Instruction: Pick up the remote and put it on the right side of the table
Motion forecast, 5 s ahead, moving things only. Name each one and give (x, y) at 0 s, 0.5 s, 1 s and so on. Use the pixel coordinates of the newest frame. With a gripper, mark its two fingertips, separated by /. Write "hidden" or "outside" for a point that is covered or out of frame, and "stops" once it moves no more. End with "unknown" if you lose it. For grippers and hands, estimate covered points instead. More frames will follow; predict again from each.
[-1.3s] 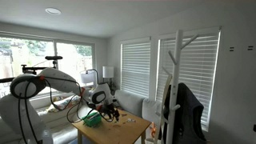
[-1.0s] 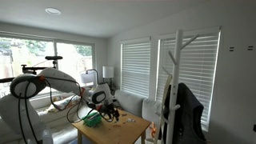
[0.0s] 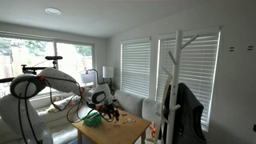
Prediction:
gripper: (118, 121)/(111, 118) (117, 120)/(110, 118) (113, 114)/(106, 112) (105, 112)/(98, 109) (103, 116)/(96, 114) (102, 116)/(95, 114) (102, 117)/(98, 116) (101, 114)/(101, 114) (104, 110)/(104, 110) (101, 116)/(100, 115) (103, 115)/(102, 115)

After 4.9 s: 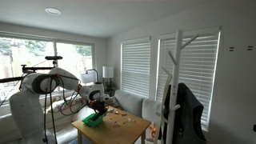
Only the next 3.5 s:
black remote: (97, 117) (96, 115) (98, 113) (102, 111) (108, 117) (114, 127) (120, 133) (126, 139)
gripper: (103, 115)/(102, 115) (102, 113)/(101, 113) (101, 114)/(100, 113) (111, 109)/(111, 109) (113, 112)/(112, 112) (122, 130)/(122, 130) (129, 137)/(127, 136) (137, 127)/(132, 126)

